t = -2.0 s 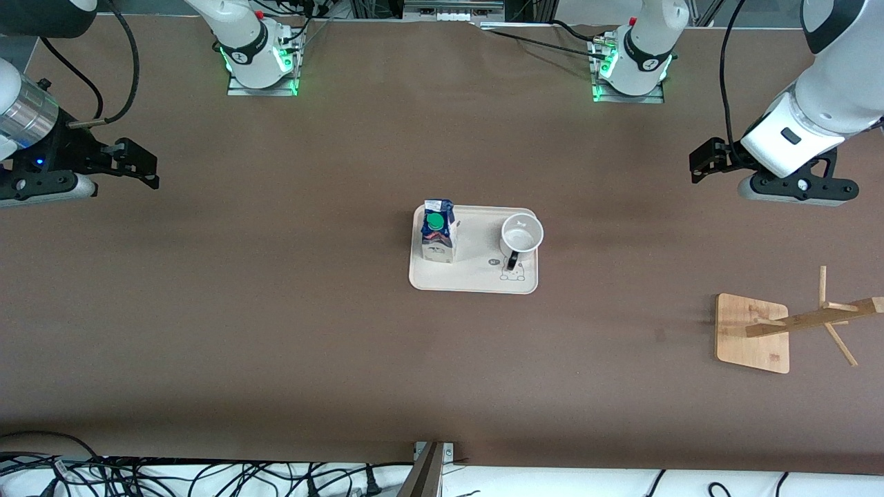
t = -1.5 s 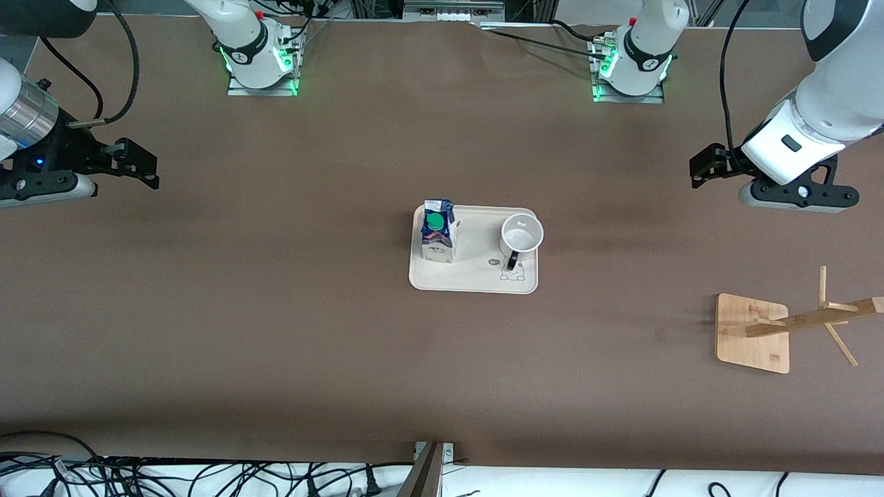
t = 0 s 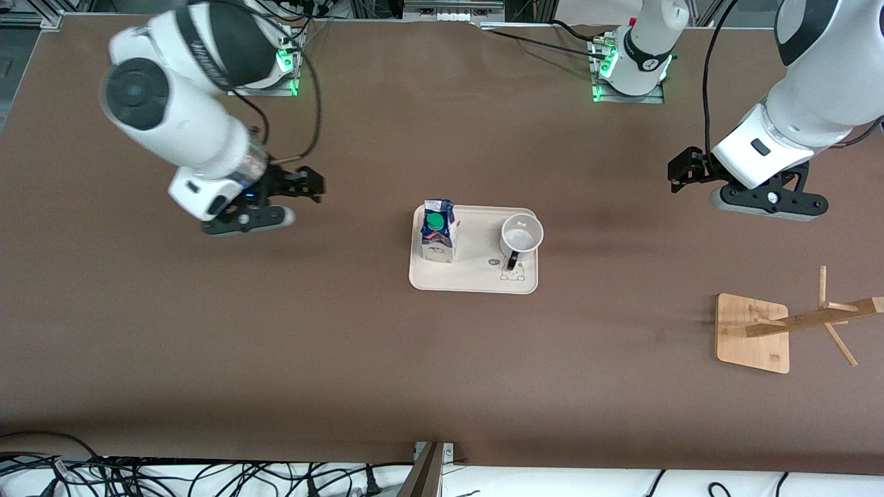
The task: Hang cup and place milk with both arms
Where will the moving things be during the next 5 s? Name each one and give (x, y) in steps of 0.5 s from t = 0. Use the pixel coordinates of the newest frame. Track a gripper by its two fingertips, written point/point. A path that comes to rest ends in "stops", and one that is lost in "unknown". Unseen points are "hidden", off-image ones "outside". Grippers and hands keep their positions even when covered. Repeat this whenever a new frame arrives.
blue and white milk carton: (438, 231) (438, 231) (438, 231) (437, 231) (425, 236) (354, 257) (236, 259) (230, 253) (228, 245) stops
robot's left gripper: (675, 188)/(731, 195) (678, 190)/(733, 197) (679, 192)/(735, 198) (667, 207)/(723, 213) (660, 216)/(714, 222) (630, 248)/(682, 252) (520, 220)/(567, 225) (486, 206)/(525, 214) (489, 214)/(526, 222) (481, 224)/(516, 233) (490, 224)/(500, 226)
robot's right gripper: (274, 206)/(321, 199) (389, 206)/(432, 204) (408, 209)/(449, 211) (419, 213)/(458, 216) (425, 224)/(440, 224) (349, 249)/(357, 248) (223, 256)/(232, 254) (215, 250)/(225, 248) (199, 254)/(231, 249) (136, 245)/(182, 236) (93, 196)/(147, 185)

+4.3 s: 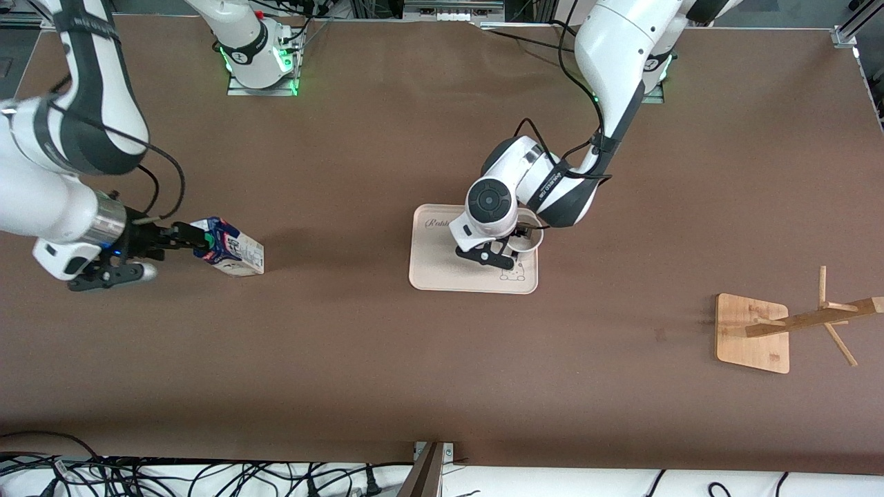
white smiley mug: (521, 237) (519, 235) (516, 229) (581, 242) (686, 276) (741, 289) (779, 288) (796, 285) (807, 282) (821, 331) (818, 331)
robot's left gripper: (481, 223)/(517, 232) (488, 224)/(506, 229) (492, 224)/(494, 224) (554, 228)/(556, 229) (675, 265)/(679, 265) (728, 273)/(731, 273) (769, 271)/(772, 271) (785, 269)/(788, 270) (797, 267)/(800, 268) (787, 265)/(807, 269) (768, 253)/(820, 264)
robot's right gripper: (162, 255)/(204, 247) (105, 210)/(156, 199) (90, 193)/(143, 182) (80, 202)/(135, 192) (78, 207)/(134, 198) stops

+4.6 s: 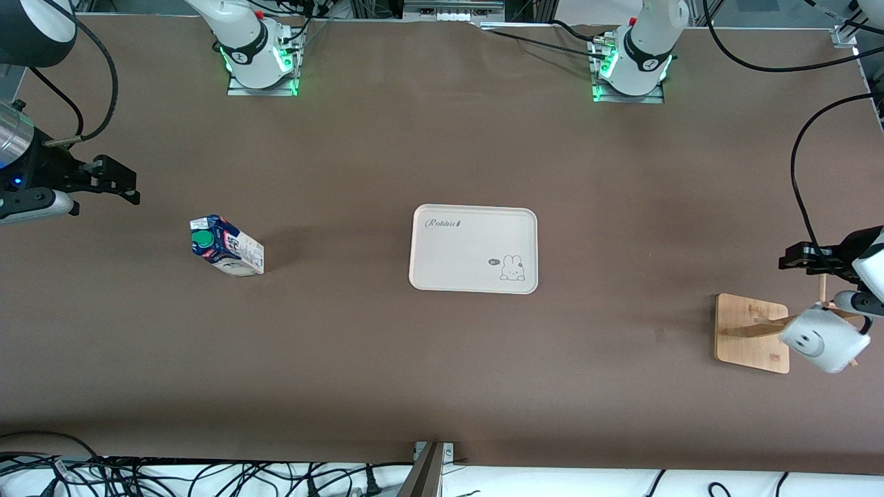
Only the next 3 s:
white smiley mug: (823, 338) (817, 330) (811, 321) (805, 314) stops
robot's left gripper: (783, 264)/(809, 269) (763, 251)/(816, 262) (719, 241)/(774, 252) (703, 230)/(760, 240) (732, 202)/(788, 207) (728, 193)/(785, 198) (724, 186)/(780, 191)

